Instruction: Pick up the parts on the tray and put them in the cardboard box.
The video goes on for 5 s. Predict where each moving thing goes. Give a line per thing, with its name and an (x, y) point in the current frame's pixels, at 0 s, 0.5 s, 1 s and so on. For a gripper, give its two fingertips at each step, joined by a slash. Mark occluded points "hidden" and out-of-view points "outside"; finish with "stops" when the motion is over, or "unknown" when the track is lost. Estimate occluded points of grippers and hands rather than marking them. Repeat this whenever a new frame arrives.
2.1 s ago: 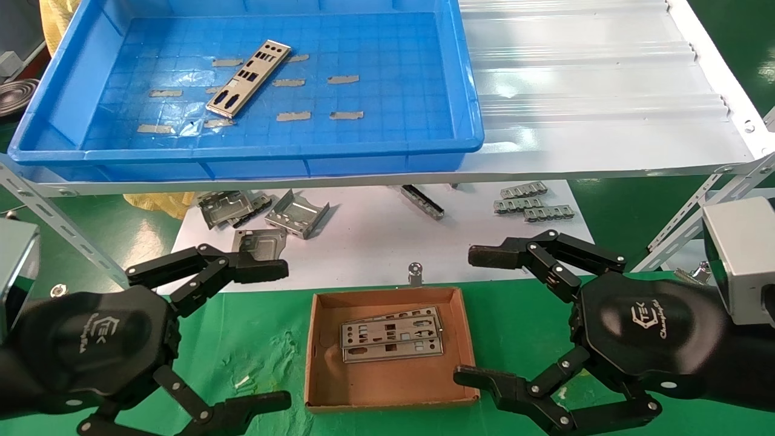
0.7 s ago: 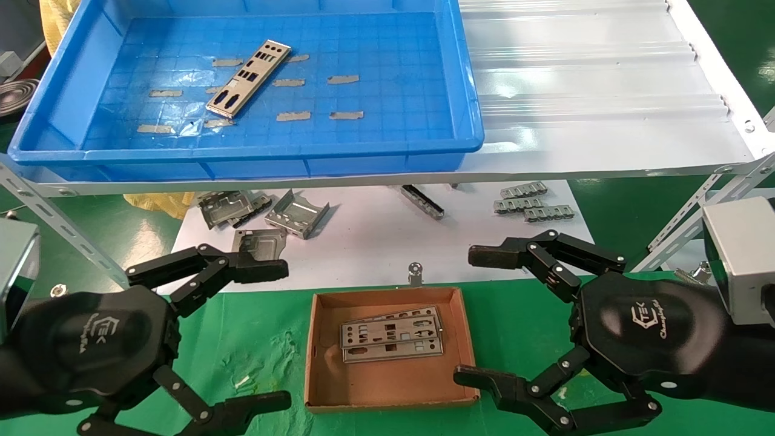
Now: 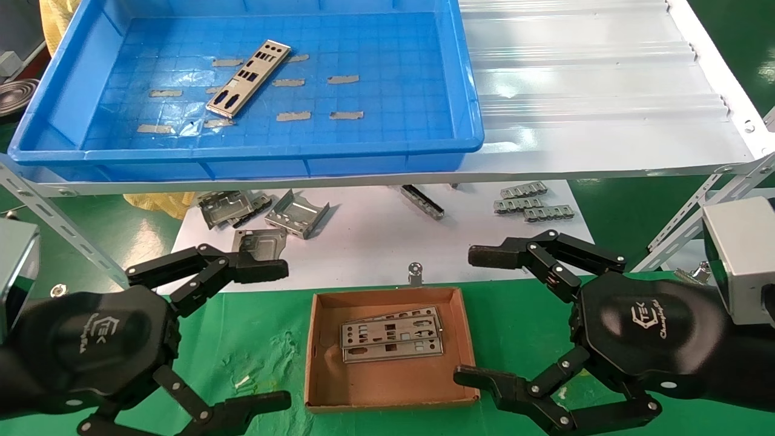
robot's left gripper: (280, 388)/(280, 283) (280, 388)/(280, 283) (280, 388)/(280, 283) (280, 387)/(280, 283) (297, 265)/(283, 181) (320, 72)/(287, 27) (294, 56)/(255, 27) (286, 68)/(246, 40) (285, 67)/(248, 44) (283, 65)/(259, 50) (276, 53)/(261, 42)
robot's right gripper: (462, 377)/(468, 257) (458, 372)/(465, 260) (447, 349)/(453, 274) (441, 322)/(444, 295) (441, 311)/(442, 305) (441, 311)/(442, 305) (441, 311)/(442, 305) (441, 316)/(442, 301) (444, 338)/(448, 282) (455, 365)/(461, 264) (462, 377)/(468, 257)

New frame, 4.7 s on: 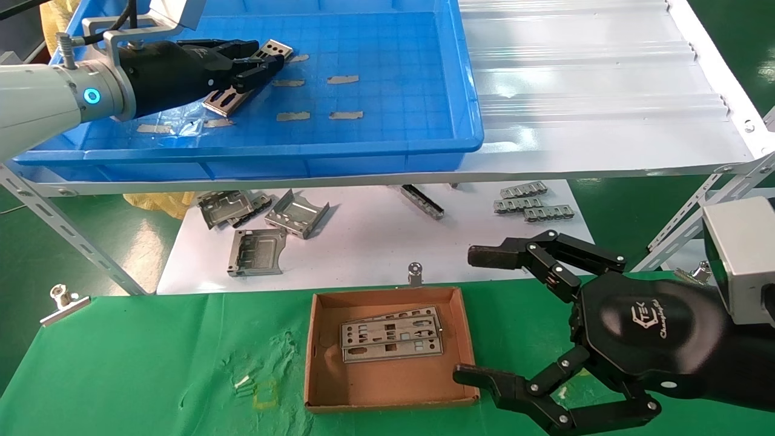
metal I/O shield plate: (248, 76) (243, 64) (271, 92) (299, 120) (339, 270) (377, 333) stops
robot's left gripper: (280, 62)/(261, 50) (276, 45)/(260, 34) (283, 26)/(268, 14) (326, 92)/(317, 71) (359, 260)/(357, 235) (399, 339)/(399, 317) (410, 341)/(411, 319) (409, 339)/(406, 305) (394, 341)/(384, 289) (380, 327)/(367, 270) (351, 310)/(337, 249)

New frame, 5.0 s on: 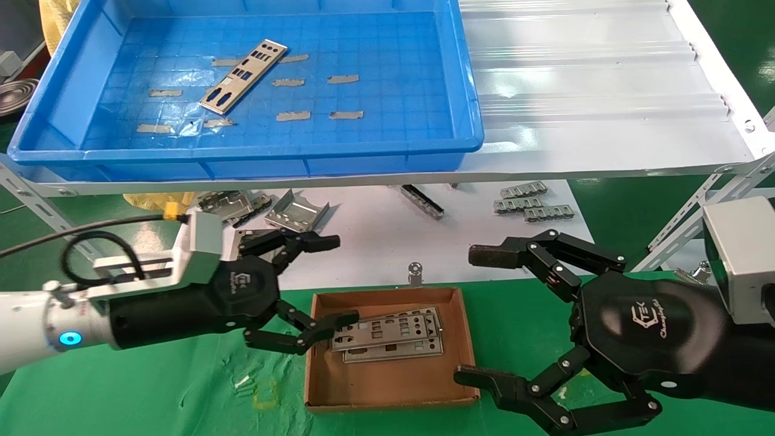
robot's left gripper: (351, 310)/(337, 249) (319, 312)/(307, 243) (290, 354)/(285, 263) (277, 403)/(278, 292) (279, 394)/(279, 287) stops

